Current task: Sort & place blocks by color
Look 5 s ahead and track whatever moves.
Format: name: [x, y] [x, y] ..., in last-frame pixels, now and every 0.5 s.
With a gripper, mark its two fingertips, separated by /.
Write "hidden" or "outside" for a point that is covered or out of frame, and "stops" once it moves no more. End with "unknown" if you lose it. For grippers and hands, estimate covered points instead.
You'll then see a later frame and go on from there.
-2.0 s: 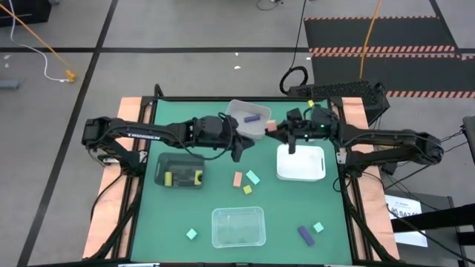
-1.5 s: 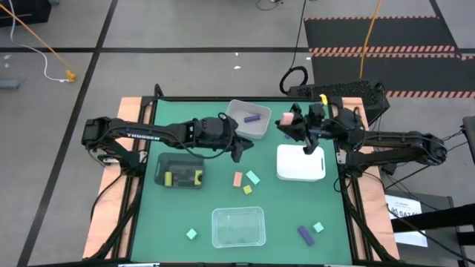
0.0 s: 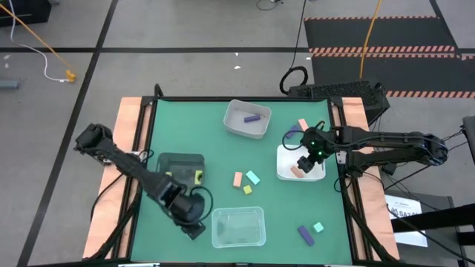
mint cube: hidden hidden [191, 234] hidden hidden hidden hidden [228, 194] [240, 180] [252, 165] [254, 168]
robot's left gripper: [191, 229]/[194, 232] [188, 235]/[192, 237] [193, 228]/[195, 230] [190, 227]/[197, 232] [187, 228]/[197, 234] [189, 232]/[196, 235] [199, 220]/[204, 221] [242, 177]/[245, 182] [254, 158]/[255, 163] [255, 160]/[256, 164] [258, 164]/[259, 167]
robot's right gripper: [298, 167]/[304, 162] [297, 167]/[304, 161] [297, 167]/[302, 161] [296, 167]/[302, 160] [296, 164]/[303, 157] [296, 163]/[302, 157] [294, 163]/[300, 156] [282, 157]/[286, 149] [275, 156]/[274, 145] [276, 170]/[271, 154] [264, 177]/[260, 161]

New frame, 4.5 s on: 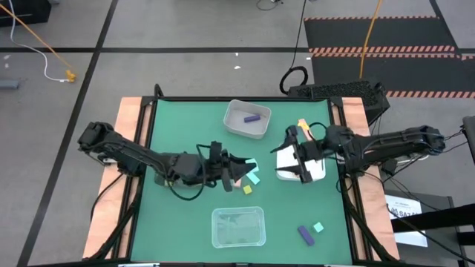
mint cube: [252, 165] [254, 168] [252, 191] [252, 209] [252, 226] [255, 237] stops
robot's left gripper: [255, 160]/[256, 164] [258, 164]/[259, 167] [257, 180]/[258, 182] [235, 218]/[238, 222] [230, 234]/[233, 239] [243, 230]/[248, 238] [244, 202]/[251, 208] [249, 162]/[257, 166] [243, 107]/[249, 116] [236, 89]/[243, 97] [235, 86]/[241, 93]
robot's right gripper: [276, 170]/[271, 154] [264, 177]/[260, 161] [258, 174]/[256, 158] [260, 182]/[256, 172] [260, 184]/[257, 174] [260, 185]/[258, 175] [266, 174]/[265, 164] [285, 130]/[293, 124] [298, 122]/[308, 119] [299, 129]/[309, 125] [303, 131]/[307, 129]

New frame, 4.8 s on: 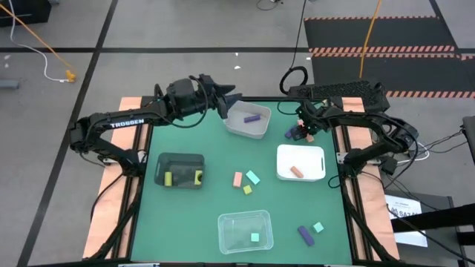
long salmon plank: [306, 130] [307, 125] [290, 108] [284, 128] [292, 152] [307, 161] [303, 163] stops
salmon rectangular block: [237, 179] [237, 179] [237, 179] [237, 179] [237, 179] [237, 179] [237, 179] hidden hidden hidden [257, 156]
robot's left gripper: [235, 86]/[241, 94] [235, 86]/[241, 92] [237, 89]/[243, 94] [244, 107]/[248, 113] [244, 141]/[248, 147] [241, 171]/[248, 177] [233, 178]/[243, 182] [230, 178]/[240, 183] [230, 177]/[241, 182] [236, 175]/[241, 177] [251, 160]/[255, 162]
robot's right gripper: [302, 132]/[308, 129] [303, 124]/[307, 123] [285, 104]/[287, 101] [285, 123]/[283, 119] [291, 160]/[292, 157] [308, 165]/[311, 161] [303, 165]/[309, 158] [297, 163]/[302, 156] [294, 161]/[299, 154] [294, 161]/[298, 154] [291, 159]/[295, 151]

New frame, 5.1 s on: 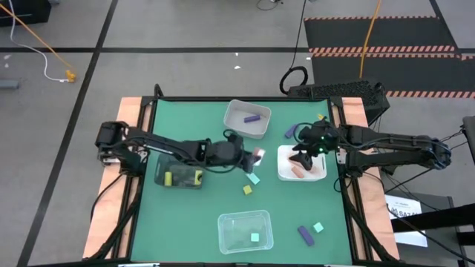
salmon rectangular block: [257, 156] [259, 149] [261, 143] [262, 147] [265, 142] [275, 137] [280, 155] [297, 170] [300, 171] stops
robot's left gripper: [257, 155]/[260, 157] [263, 134]/[265, 139] [263, 142]/[265, 146] [262, 145]/[264, 149] [260, 149]/[265, 159] [250, 157]/[259, 164] [250, 158]/[259, 166] [244, 165]/[253, 174] [246, 162]/[249, 180] [255, 162]/[251, 179] [254, 166]/[250, 182]
robot's right gripper: [289, 158]/[292, 150] [277, 143]/[277, 134] [264, 142]/[263, 133] [260, 146]/[258, 142] [264, 142]/[262, 138] [280, 131]/[276, 127] [272, 152]/[271, 149] [297, 171]/[298, 168] [301, 172]/[305, 165] [293, 171]/[300, 162] [288, 168]/[295, 160]

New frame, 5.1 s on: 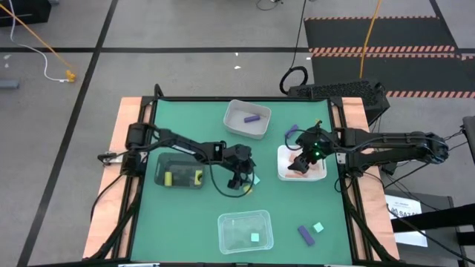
mint rectangular block: [252, 177] [254, 173] [256, 167] [257, 150] [252, 135] [253, 141] [253, 155] [258, 207] [249, 238] stops
robot's left gripper: [255, 166]/[250, 182] [254, 169]/[251, 180] [253, 169]/[252, 175] [256, 149]/[257, 156] [246, 132]/[249, 139] [248, 132]/[250, 140] [249, 152]/[251, 159] [256, 206]/[256, 212] [245, 237]/[245, 242] [249, 237]/[250, 245] [264, 203]/[264, 211]
robot's right gripper: [288, 168]/[295, 159] [288, 166]/[295, 158] [288, 166]/[295, 158] [287, 162]/[295, 153] [279, 155]/[286, 146] [277, 153]/[283, 144] [276, 155]/[280, 146] [273, 164]/[275, 156] [277, 185]/[276, 176] [279, 189]/[277, 179] [279, 191]/[278, 179]

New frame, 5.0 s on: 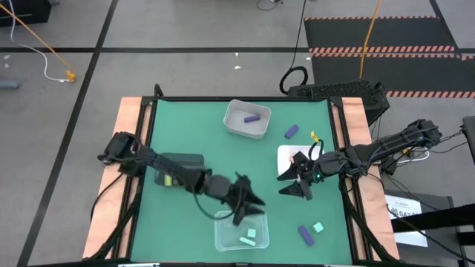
yellow cube: hidden [247, 189] [247, 189] [247, 189] [248, 186] [253, 169] [246, 137] [241, 137] [235, 152] hidden hidden
robot's left gripper: [265, 206]/[264, 214] [250, 189]/[250, 199] [247, 184]/[246, 197] [248, 179]/[249, 192] [245, 183]/[246, 190] [258, 167]/[260, 174] [247, 131]/[249, 139] [247, 133]/[249, 141] [230, 151]/[234, 156] [182, 160]/[187, 164] [177, 166]/[183, 169]
robot's right gripper: [279, 191]/[277, 179] [281, 191]/[281, 178] [281, 189]/[280, 174] [281, 189]/[281, 174] [281, 188]/[281, 175] [281, 189]/[282, 175] [277, 178]/[280, 164] [275, 171]/[280, 157] [274, 170]/[278, 157] [273, 162]/[280, 149] [274, 157]/[281, 146]

